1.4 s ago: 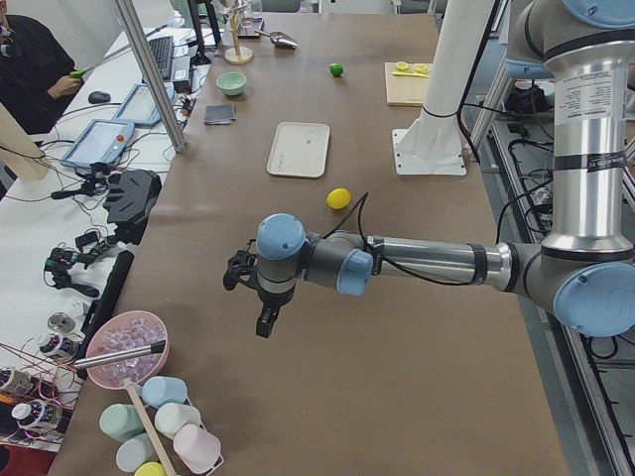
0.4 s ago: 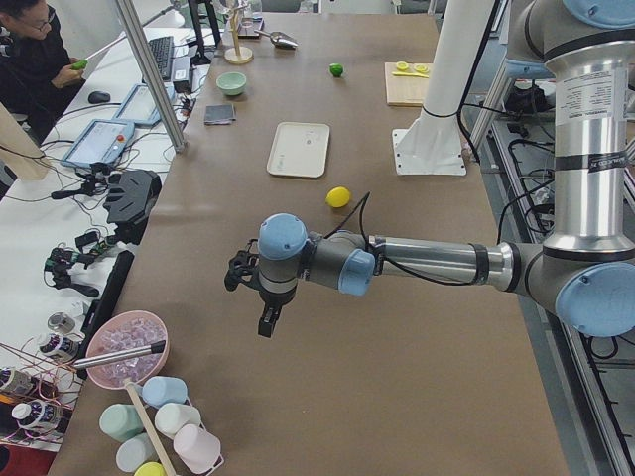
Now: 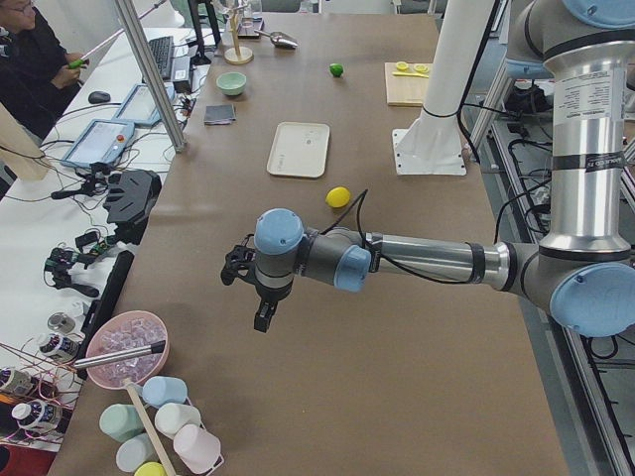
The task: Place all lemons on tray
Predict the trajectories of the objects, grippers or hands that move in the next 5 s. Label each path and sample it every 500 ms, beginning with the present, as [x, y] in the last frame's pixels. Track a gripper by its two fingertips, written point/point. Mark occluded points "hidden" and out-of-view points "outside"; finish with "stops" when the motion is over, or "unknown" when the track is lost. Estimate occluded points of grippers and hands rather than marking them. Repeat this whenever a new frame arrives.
robot's left gripper: [265, 326]/[278, 294] [264, 325]/[278, 294] [266, 329]/[280, 297] [265, 328]/[278, 296] [260, 311]/[267, 278] [267, 284]/[270, 252] [274, 270]/[273, 239] [279, 256]/[275, 226] [284, 244]/[280, 216] [286, 238]/[282, 210] [285, 235]/[282, 207]
robot's right gripper: [329, 2]/outside [328, 5]/outside [332, 8]/outside [332, 12]/[331, 6] [327, 15]/[325, 9] [322, 26]/[322, 20] [319, 43]/[321, 36] [321, 61]/[324, 53] [327, 67]/[330, 58] [333, 72]/[336, 62] [337, 76]/[340, 67]

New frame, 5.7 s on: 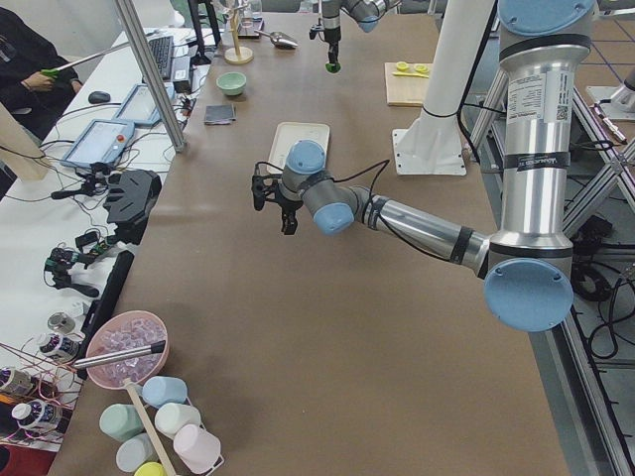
yellow lemon: hidden hidden [338, 197] [338, 197] [338, 198] [338, 199] [337, 186] [324, 168] [310, 153] [309, 156] [307, 158]
green lime: [333, 66] [322, 73] [313, 82] [308, 93] [305, 102] [306, 109] [305, 115] [300, 123] [296, 130] hidden hidden
robot's left gripper: [285, 230]/[282, 203] [297, 221]/[292, 195] [318, 207]/[310, 184] [332, 202]/[323, 181] [338, 206]/[329, 186] [343, 209]/[335, 190] [343, 195]/[337, 181] [326, 172]/[321, 157] [315, 160]/[310, 147] [310, 163]/[305, 150] [302, 160]/[295, 141]
robot's right gripper: [335, 72]/[337, 67] [325, 76]/[326, 72] [315, 85]/[316, 81] [309, 96]/[310, 92] [305, 107]/[307, 103] [308, 113]/[308, 109] [307, 120]/[308, 116] [302, 128]/[303, 123] [298, 134]/[299, 129] [295, 126]/[297, 120] [286, 104]/[289, 99]

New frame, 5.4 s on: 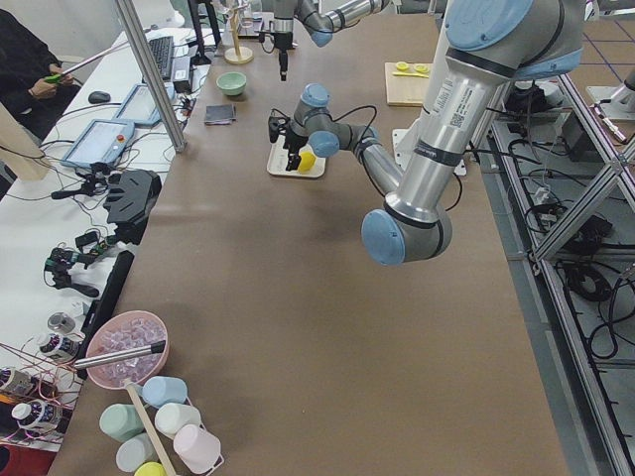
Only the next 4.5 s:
robot's left gripper: [288, 172]/[286, 152] [279, 210]/[282, 189] [289, 277]/[295, 252] [280, 344]/[291, 312] [262, 323]/[272, 289] [260, 311]/[268, 278] [270, 324]/[276, 290] [276, 330]/[281, 295] [278, 335]/[282, 300] [278, 336]/[283, 301]
robot's right gripper: [284, 80]/[283, 75] [287, 61]/[286, 57] [297, 40]/[294, 34] [307, 16]/[303, 6] [321, 2]/outside [326, 9]/[323, 0] stops

